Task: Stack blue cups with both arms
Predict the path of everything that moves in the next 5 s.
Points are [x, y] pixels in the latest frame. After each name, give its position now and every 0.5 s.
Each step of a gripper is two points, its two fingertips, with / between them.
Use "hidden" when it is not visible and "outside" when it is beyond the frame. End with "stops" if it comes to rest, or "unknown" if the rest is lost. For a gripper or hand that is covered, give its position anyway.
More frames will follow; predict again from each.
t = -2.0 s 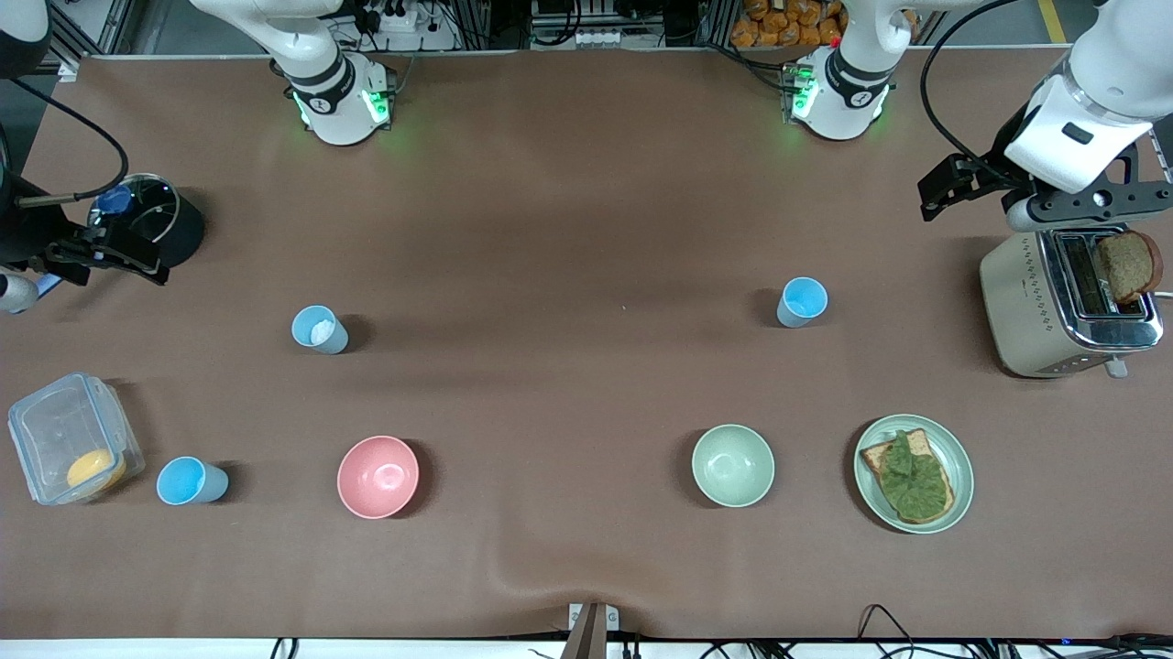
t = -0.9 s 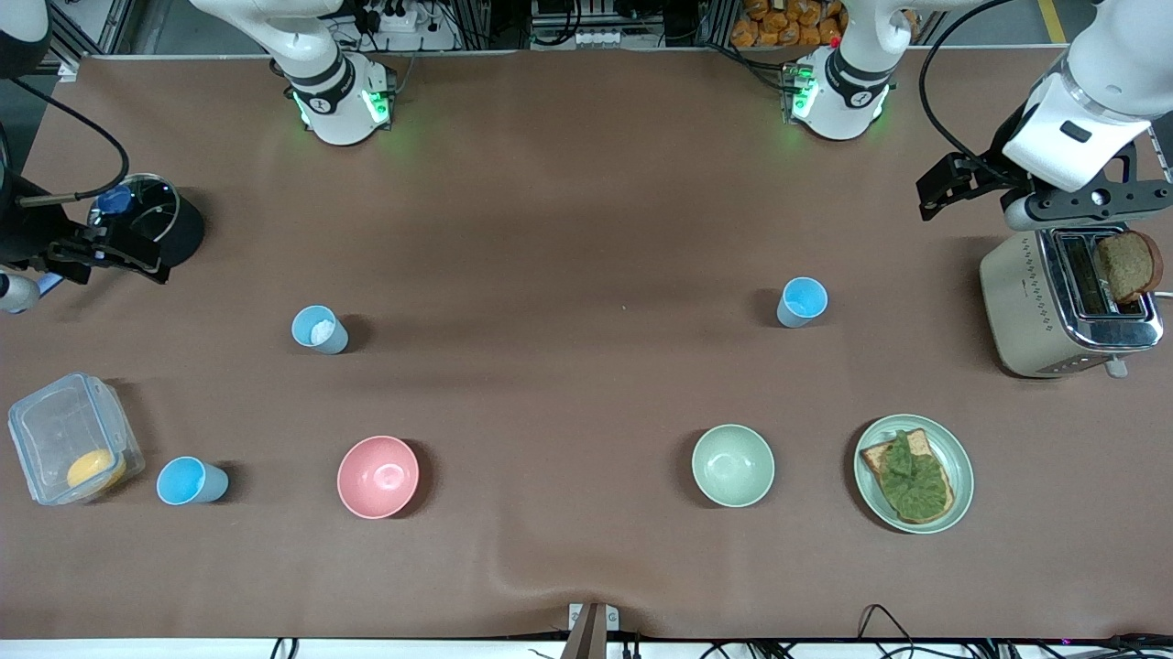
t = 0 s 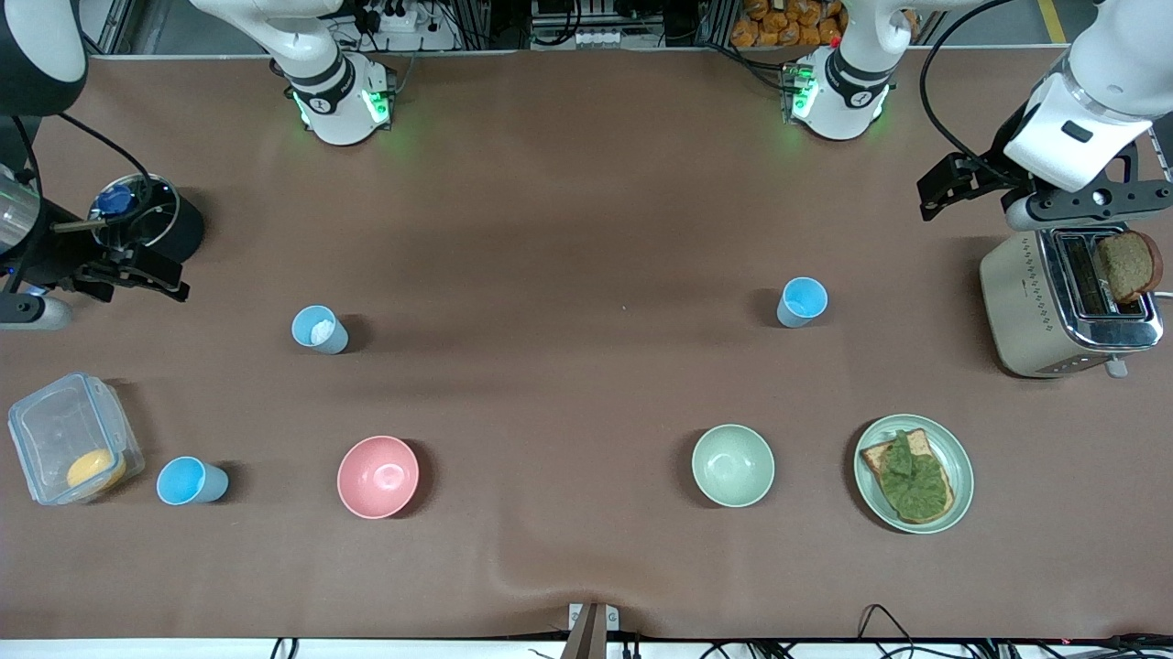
pale blue cup with white bottom inside: [319, 329] [319, 329] [319, 329] [319, 329] [319, 329] [319, 331] [318, 333] [318, 338] [336, 341] [431, 327] [544, 302]
robot's right gripper: [113, 295]/[183, 295] [138, 315]/[205, 314] [210, 335]/[270, 331] [289, 332]/[340, 330] [307, 325]/[354, 328] [309, 329]/[355, 334] [322, 335]/[343, 338] [330, 339]/[331, 339] [340, 337]/[342, 337] [443, 322]/[446, 322] [564, 286]/[566, 286]

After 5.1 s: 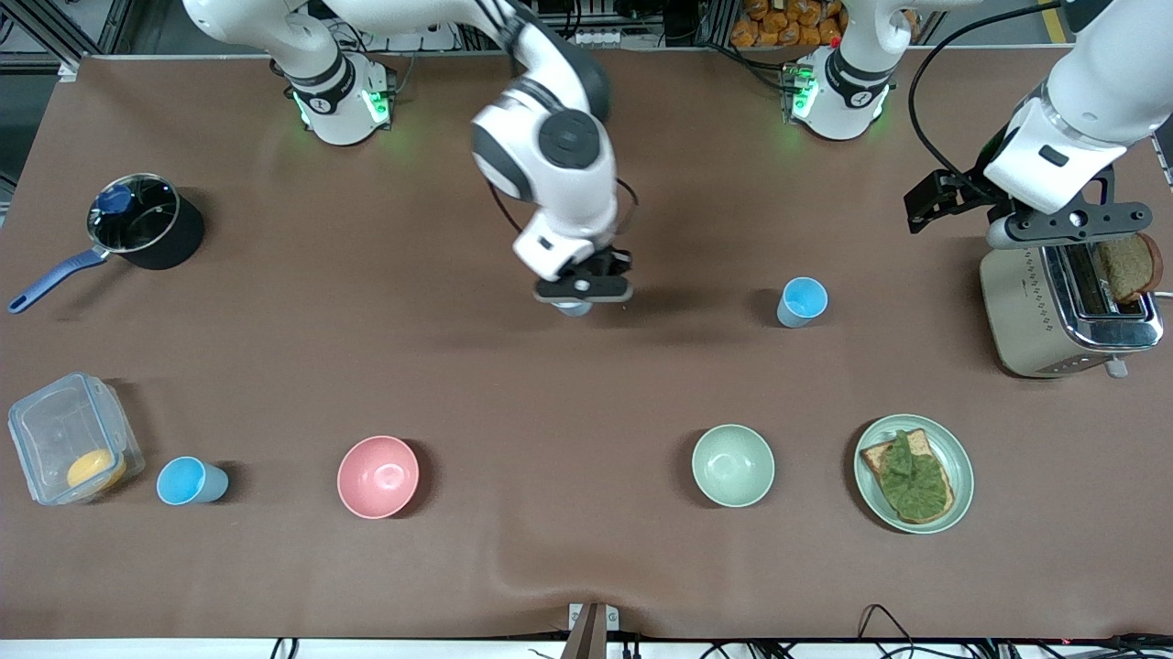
pale blue cup with white bottom inside: [574, 295] [613, 293] stops
robot's left gripper: [914, 226]/[988, 219] [922, 230]/[995, 222] [925, 231]/[999, 222] [927, 231]/[1001, 223] [922, 237]/[995, 228] [906, 265]/[977, 258] [847, 319]/[908, 315] [810, 327]/[870, 328] [766, 330]/[819, 334] [746, 311]/[796, 313] [758, 297]/[807, 298]
robot's right gripper: [587, 287]/[589, 287] [632, 288]/[634, 288] [628, 297]/[632, 297] [608, 308]/[643, 313] [577, 282]/[631, 293] [407, 313]/[467, 328] [245, 300]/[311, 309] [178, 222]/[251, 230] [119, 262]/[190, 264] [107, 263]/[178, 266] [105, 263]/[176, 267]

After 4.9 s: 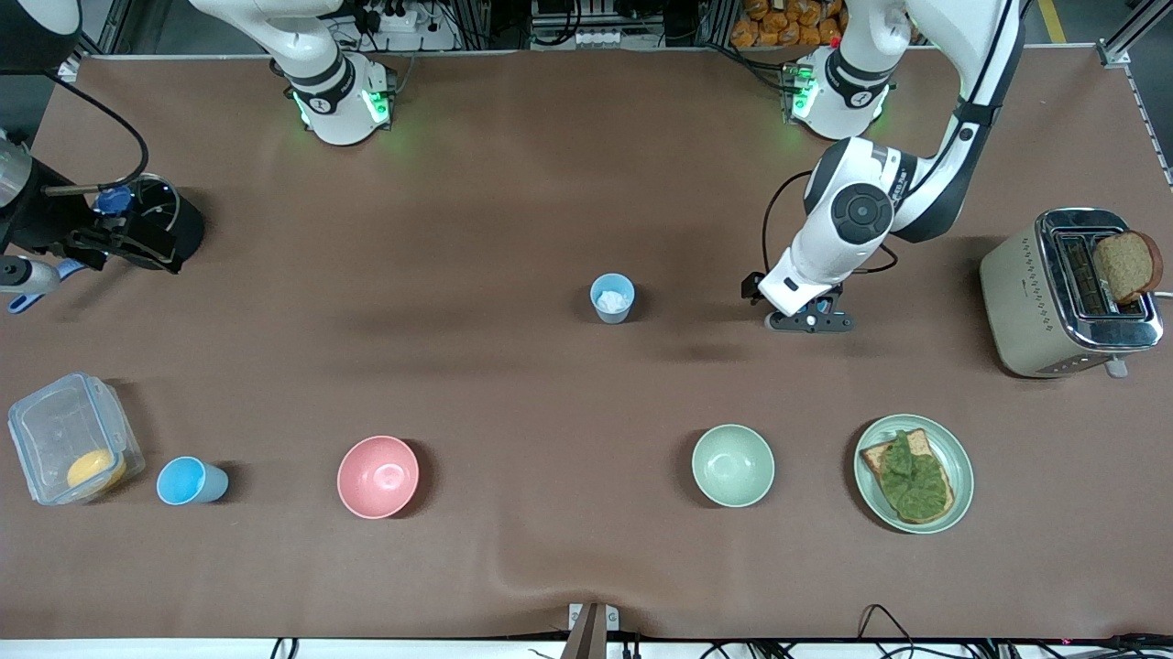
bright blue cup: [801, 302] [801, 302] [803, 306] [801, 317] [764, 321] [704, 310] [643, 296] [622, 281] stops
robot's left gripper: [756, 297]/[806, 298] [760, 297]/[804, 298] [781, 301]/[789, 302] [787, 312]/[789, 312] [739, 308]/[741, 308] [677, 296]/[679, 297] [626, 284]/[628, 284] [603, 269]/[605, 269] [598, 263]/[599, 264] [597, 263]/[599, 263] [605, 273]/[607, 274]

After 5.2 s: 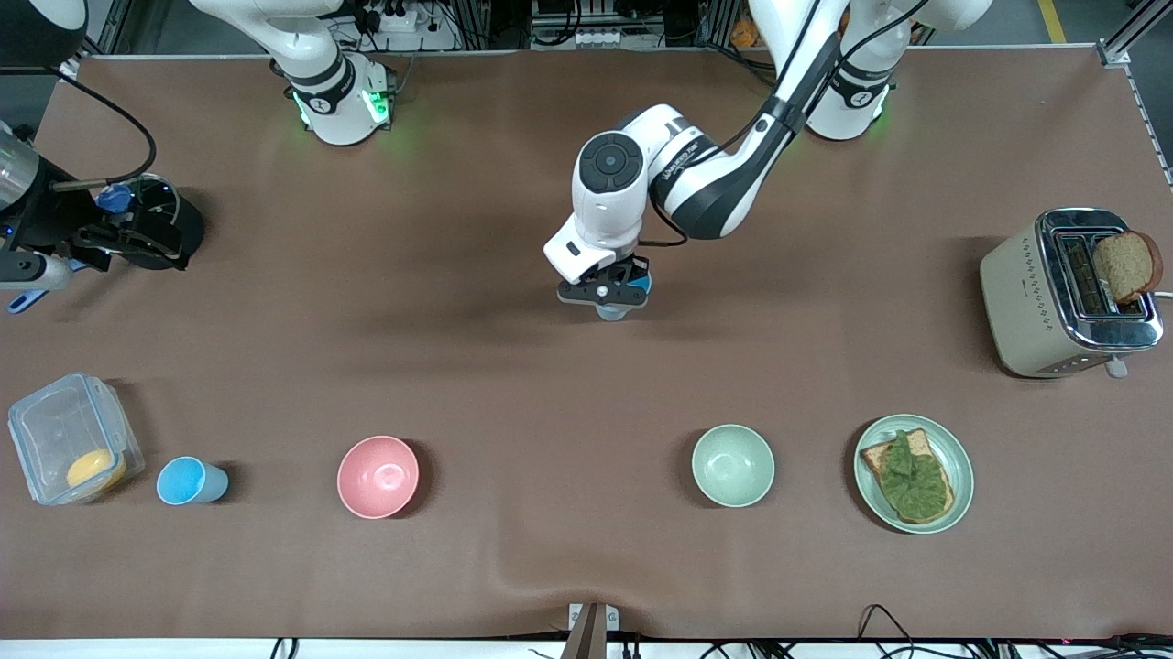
robot's left gripper: [605, 280]/[607, 281] [593, 281]/[595, 281] [587, 280]/[589, 280] [586, 281]/[587, 281] [593, 275]/[595, 275] [590, 273]/[597, 274] [597, 302]/[645, 302] [781, 318]/[847, 314] [936, 252]/[1007, 250] [938, 200]/[1011, 199] [972, 207]/[1046, 201]

